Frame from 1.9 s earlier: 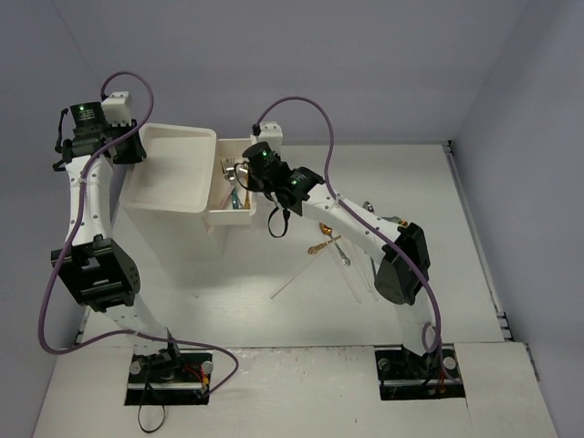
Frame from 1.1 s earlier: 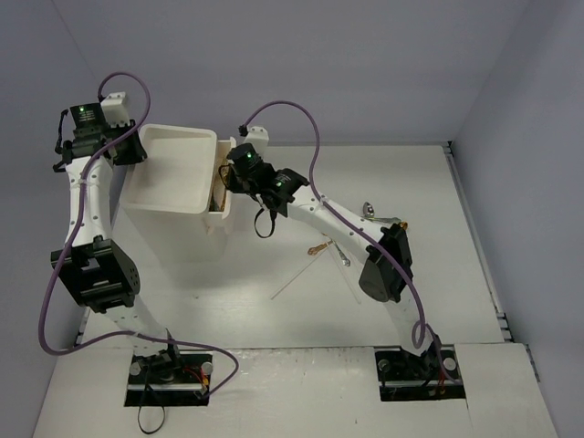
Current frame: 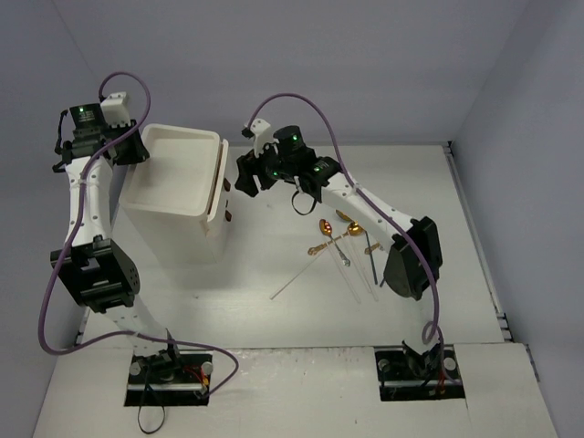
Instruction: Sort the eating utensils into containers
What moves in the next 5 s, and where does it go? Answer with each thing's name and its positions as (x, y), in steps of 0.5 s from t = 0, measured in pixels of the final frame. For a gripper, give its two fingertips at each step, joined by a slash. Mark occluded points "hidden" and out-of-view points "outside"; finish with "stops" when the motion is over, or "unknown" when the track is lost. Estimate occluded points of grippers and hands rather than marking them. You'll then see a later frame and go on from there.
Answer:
white drawer with brown handle: (218, 203) (218, 203) (216, 203) (216, 203) (216, 203) (216, 203) (226, 204) (237, 205) stops
robot's left gripper: (146, 155)/(152, 155) (147, 155)/(152, 155) (146, 155)/(151, 154) (146, 155)/(151, 154) (146, 155)/(151, 154) (146, 155)/(151, 154) (144, 155)/(150, 155) (144, 155)/(150, 154) (123, 139)/(149, 134) (159, 172)/(191, 174) (149, 223)/(182, 224)
robot's right gripper: (236, 187)/(251, 173) (215, 198)/(223, 181) (223, 214)/(229, 197) (221, 207)/(226, 190) (219, 213)/(223, 197) (220, 209)/(221, 205) (248, 210)/(249, 207) (271, 214)/(275, 204) (304, 179)/(324, 165) (341, 225)/(359, 220) (339, 243)/(353, 239)

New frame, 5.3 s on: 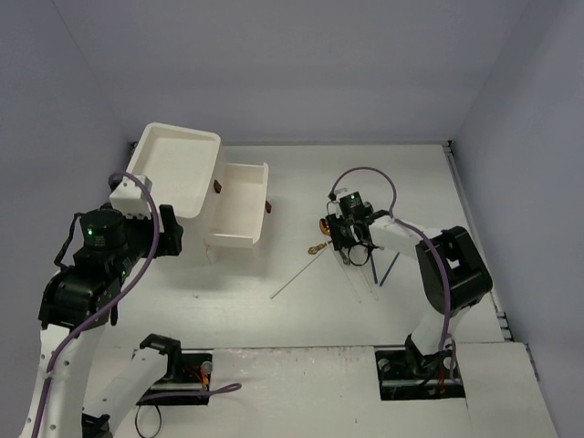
small gold spoon with silver handle: (334, 241) (331, 241) (331, 241) (331, 241) (331, 241) (320, 196) (260, 188) (227, 208) (222, 214) hidden hidden
robot's left gripper: (148, 227)/(181, 228) (149, 227)/(182, 228) (151, 227)/(183, 227) (151, 227)/(184, 227) (151, 227)/(184, 227) (152, 226)/(185, 227) (154, 223)/(187, 224) (157, 223)/(189, 225) (164, 224)/(195, 225) (185, 215)/(214, 221) (281, 213)/(301, 229)
robot's right gripper: (335, 246)/(348, 242) (333, 242)/(340, 240) (332, 237)/(344, 232) (330, 240)/(336, 237) (333, 244)/(336, 242) (331, 222)/(334, 221) (255, 182)/(258, 182) (256, 190)/(273, 194) (317, 234)/(332, 239) (341, 228)/(354, 235) (399, 220)/(413, 231)

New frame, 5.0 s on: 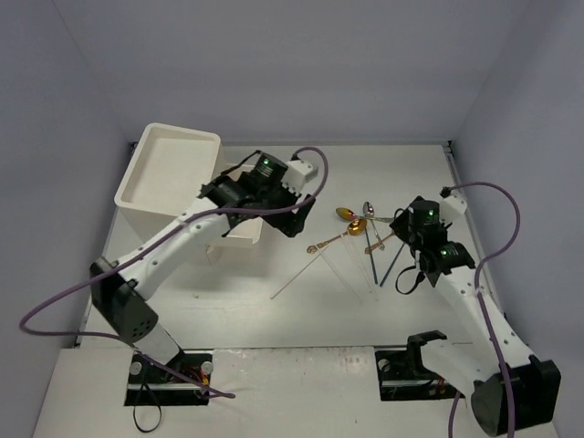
large gold spoon: (339, 236) (339, 236) (339, 236) (336, 234) (325, 226) (306, 215) (287, 157) (261, 186) (245, 207) stops
robot's left gripper: (281, 213)/(301, 229) (318, 234)/(331, 247) (327, 239)/(336, 249) (336, 237)/(337, 239) (318, 229)/(319, 230) (303, 220)/(305, 221) (281, 154)/(284, 155) (242, 181)/(244, 182) (235, 179)/(258, 183) (207, 161)/(241, 167) (153, 200)/(195, 205)
robot's right gripper: (399, 220)/(413, 231) (412, 221)/(435, 235) (414, 229)/(439, 242) (416, 232)/(442, 245) (416, 233)/(442, 246) (416, 233)/(441, 246) (412, 233)/(439, 246) (398, 236)/(426, 247) (393, 244)/(414, 254) (385, 237)/(401, 248) (383, 233)/(394, 242)

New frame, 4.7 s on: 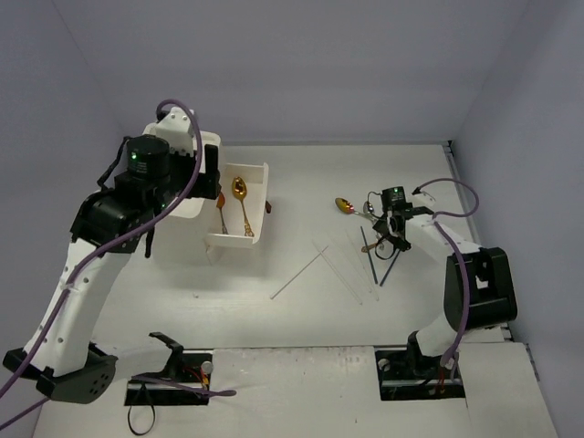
small gold spoon: (386, 239) (386, 239) (385, 231) (366, 200) (283, 181) (228, 214) stops
silver spoon: (374, 224) (374, 225) (376, 226) (377, 227) (377, 227) (377, 227) (377, 227) (377, 227) (376, 223) (348, 195) (258, 181)
large gold spoon with silver handle: (364, 215) (364, 215) (363, 216) (356, 220) (354, 222) hidden (354, 222) stops
blue chopstick: (369, 255) (369, 256) (374, 258) (393, 261) stops
blue chopstick: (393, 262) (393, 262) (394, 264) (403, 277) (431, 292) (431, 292) (431, 292) (431, 292) (431, 292) (431, 292) hidden
robot's left gripper: (180, 168)/(218, 174) (144, 209)/(187, 213) (141, 211)/(184, 213) (153, 206)/(194, 209) (155, 205)/(196, 208) (157, 208)/(198, 211) (163, 208)/(204, 212) stops
robot's right gripper: (385, 233)/(399, 244) (384, 233)/(392, 240) (388, 236)/(391, 238) (379, 189)/(382, 191) (290, 176)/(293, 177) (242, 190)/(259, 189) (364, 200)/(383, 203) (371, 229)/(385, 230) (375, 223)/(377, 223) (351, 179)/(354, 179) (248, 176)/(251, 177)

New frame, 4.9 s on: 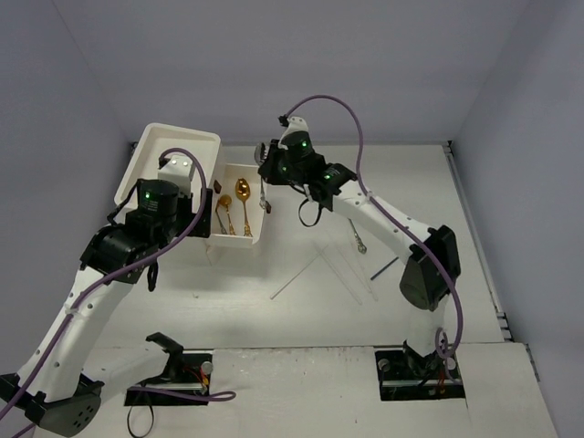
small gold spoon with silver handle: (220, 215) (220, 215) (220, 215) (220, 215) (220, 215) (220, 215) (220, 215) (220, 215) (220, 215) (215, 215) (208, 214)
large gold spoon: (245, 206) (245, 206) (245, 206) (245, 206) (245, 206) (244, 206) (244, 206) (244, 205) (244, 205) (239, 205) (232, 205)
silver spoon: (262, 174) (244, 207) (243, 209) (243, 209) (243, 209) (243, 209) (242, 208) (242, 208) (242, 208) (237, 208) (230, 207)
large gold spoon with silver handle: (351, 224) (351, 224) (351, 224) (351, 222) (348, 194) (328, 187) (292, 196) (256, 206) (254, 206) (248, 207) (241, 207)
robot's left gripper: (165, 210)/(205, 215) (162, 211)/(202, 215) (162, 211)/(202, 215) (161, 214)/(201, 218) (156, 217)/(197, 221) (154, 209)/(195, 213) (143, 190)/(186, 190) (108, 165)/(148, 160) (126, 165)/(153, 164) (141, 160)/(147, 160) (141, 158)/(147, 158)
robot's right gripper: (261, 171)/(263, 171) (259, 190)/(276, 190) (347, 208)/(364, 207) (350, 222)/(355, 221) (357, 208)/(359, 207) (280, 156)/(283, 156) (239, 187)/(256, 191) (295, 172)/(311, 172) (290, 205)/(301, 198) (272, 219)/(280, 210) (253, 222)/(259, 212)

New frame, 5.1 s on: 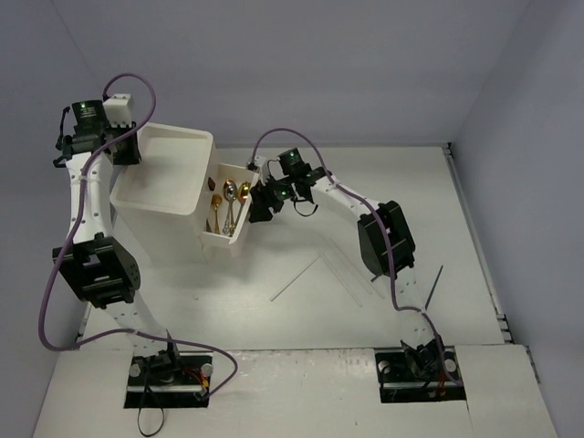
white drawer cabinet: (165, 192) (163, 188) (166, 188) (171, 189) (176, 190) (179, 190) (181, 190) (182, 190) (182, 191) (183, 192) (187, 195)
white drawer with brown handle: (204, 183) (203, 179) (206, 179) (211, 180) (216, 181) (218, 182) (220, 182) (222, 182) (222, 183) (222, 184) (228, 187)
white drawer with brown handle: (229, 206) (226, 202) (230, 202) (234, 202) (239, 202) (243, 202) (248, 201) (249, 200) (248, 201) (248, 201) (239, 206)
small gold spoon with silver handle: (207, 214) (205, 209) (208, 209) (213, 210) (219, 211) (223, 211) (229, 210) (230, 209) (229, 210) (229, 210) (232, 216)
large gold spoon: (231, 205) (228, 201) (232, 201) (236, 202) (243, 202) (247, 201) (252, 200) (252, 199) (251, 200) (250, 200) (239, 207)
small gold spoon: (216, 213) (214, 208) (217, 208) (222, 209) (229, 210) (233, 210) (238, 208) (238, 207) (237, 208) (237, 209) (235, 215)
silver spoon: (229, 207) (226, 203) (230, 203) (235, 203) (242, 203) (245, 202) (251, 201) (250, 200) (249, 201) (248, 201) (238, 208)
large gold spoon with silver handle: (240, 207) (237, 202) (241, 202) (245, 203) (252, 203) (256, 203) (262, 200) (261, 198) (260, 199) (259, 199) (245, 206)
robot's left gripper: (138, 156)/(144, 156) (134, 154)/(140, 154) (139, 157)/(145, 157) (143, 156)/(149, 157) (148, 156)/(154, 157) (150, 157)/(155, 157) (152, 157)/(158, 157) (155, 156)/(161, 156) (155, 156)/(161, 155) (154, 157)/(161, 155) (160, 161)/(167, 159)
robot's right gripper: (248, 220)/(255, 209) (249, 217)/(257, 207) (248, 173)/(275, 167) (248, 197)/(272, 196) (260, 195)/(268, 195) (263, 194)/(271, 194) (269, 191)/(276, 191) (265, 190)/(271, 190) (264, 190)/(270, 191) (263, 190)/(269, 191) (253, 198)/(259, 200)

